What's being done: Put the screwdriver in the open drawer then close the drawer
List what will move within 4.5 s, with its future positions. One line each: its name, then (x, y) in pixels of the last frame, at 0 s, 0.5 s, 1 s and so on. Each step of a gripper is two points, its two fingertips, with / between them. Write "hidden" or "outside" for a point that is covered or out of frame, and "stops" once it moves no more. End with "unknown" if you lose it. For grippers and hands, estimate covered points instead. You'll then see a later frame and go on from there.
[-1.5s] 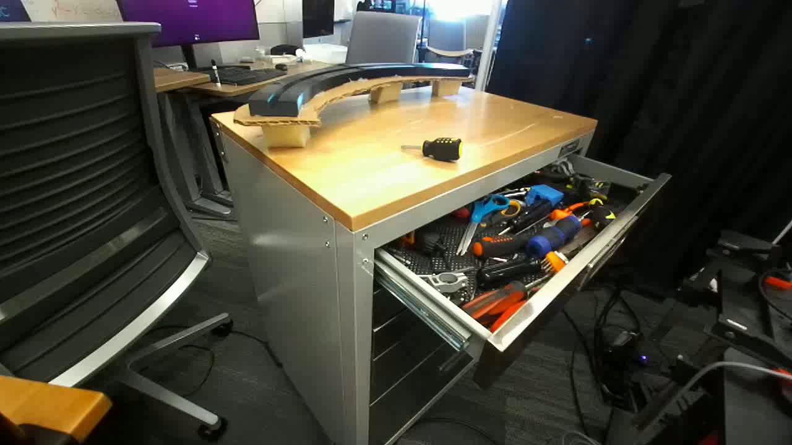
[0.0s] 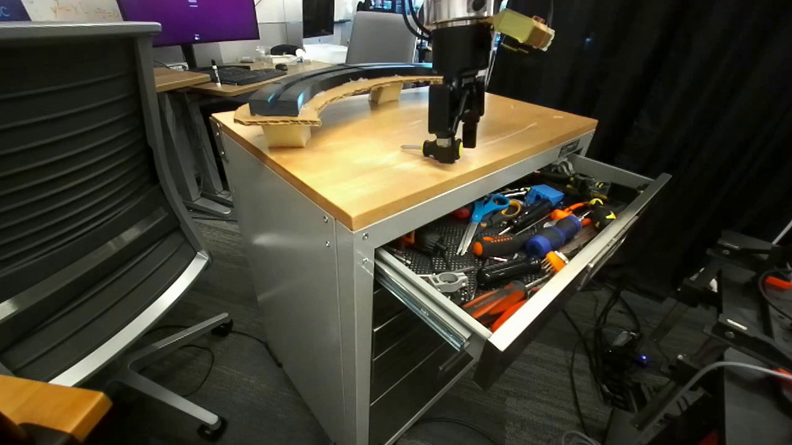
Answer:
stubby black and yellow screwdriver: (437, 150) (447, 157) (456, 164) (489, 176) (502, 227) (500, 255) (495, 253) (464, 233) hidden hidden
metal tool drawer: (510, 247) (510, 247) (510, 247) (510, 247) (510, 247) (510, 247) (504, 245) (473, 229) (440, 212) (426, 206)
gripper: (468, 149)/(448, 164) (443, 153)/(433, 161) (457, 162)/(452, 169) (488, 180)/(494, 187) (522, 188)/(537, 206) (598, 227)/(601, 251) (614, 258)/(601, 270) (561, 249)/(559, 251) (506, 220)/(504, 222) (494, 217)/(492, 219)

